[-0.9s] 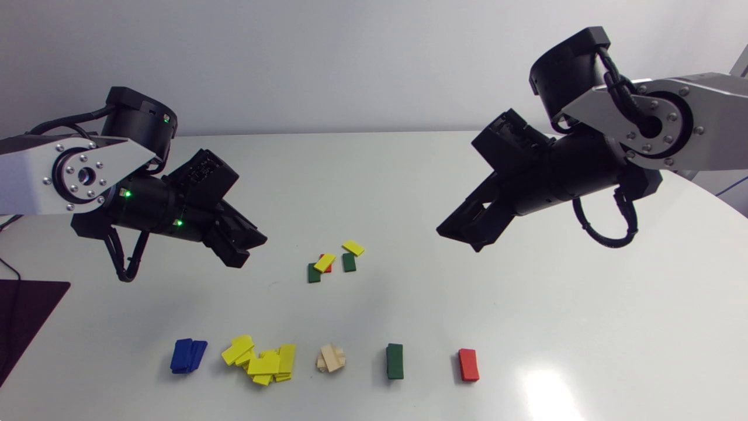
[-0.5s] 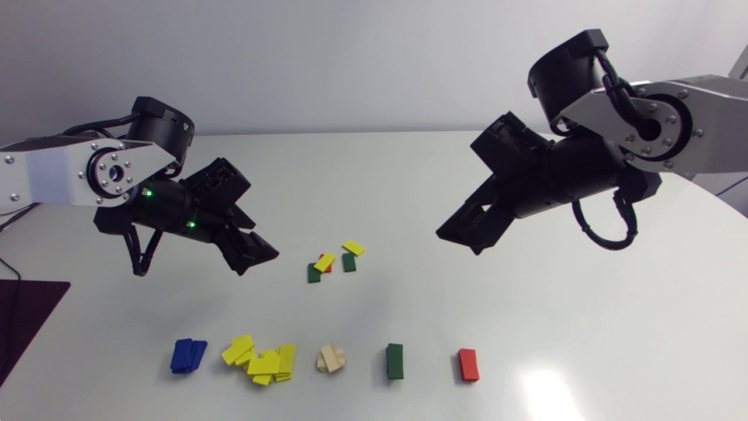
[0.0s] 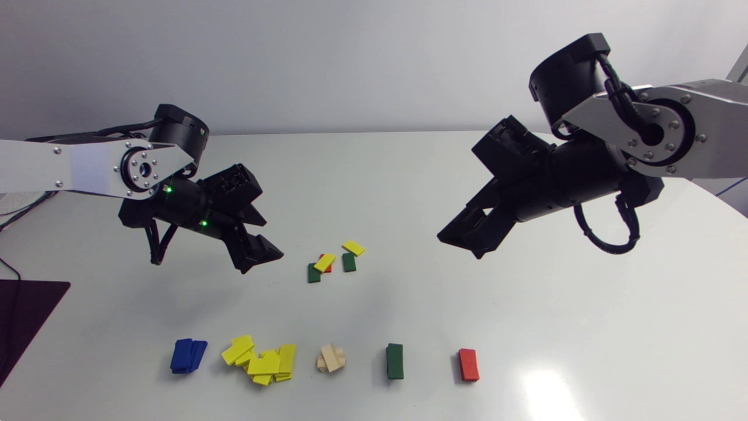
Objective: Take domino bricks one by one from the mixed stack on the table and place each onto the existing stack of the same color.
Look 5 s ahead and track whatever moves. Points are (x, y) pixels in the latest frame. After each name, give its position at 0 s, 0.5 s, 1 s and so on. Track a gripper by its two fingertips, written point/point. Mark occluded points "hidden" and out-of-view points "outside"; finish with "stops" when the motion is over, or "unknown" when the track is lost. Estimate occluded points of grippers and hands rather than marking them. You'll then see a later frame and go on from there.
green domino brick: (314, 272) (314, 272) (314, 272) (314, 272) (314, 272) (314, 275) (305, 274) (324, 277) (364, 315) (387, 341) (393, 357)
left gripper: (284, 255)/(267, 222) (294, 282)/(289, 247) (305, 284)/(303, 250) (313, 288)/(311, 255) (314, 291)/(313, 260) (316, 288)/(315, 265) (307, 283)/(305, 264) (326, 289)/(324, 266) (368, 328)/(364, 301) (390, 355)/(387, 327) (397, 373)/(393, 342)
right gripper: (438, 239)/(437, 235) (444, 249)/(442, 244) (444, 250)/(443, 245) (444, 252)/(442, 247) (443, 254)/(442, 250) (443, 254)/(442, 250) (443, 254)/(442, 250) (453, 256)/(475, 229) (483, 273)/(514, 243) (498, 277)/(531, 250) (501, 279)/(534, 251)

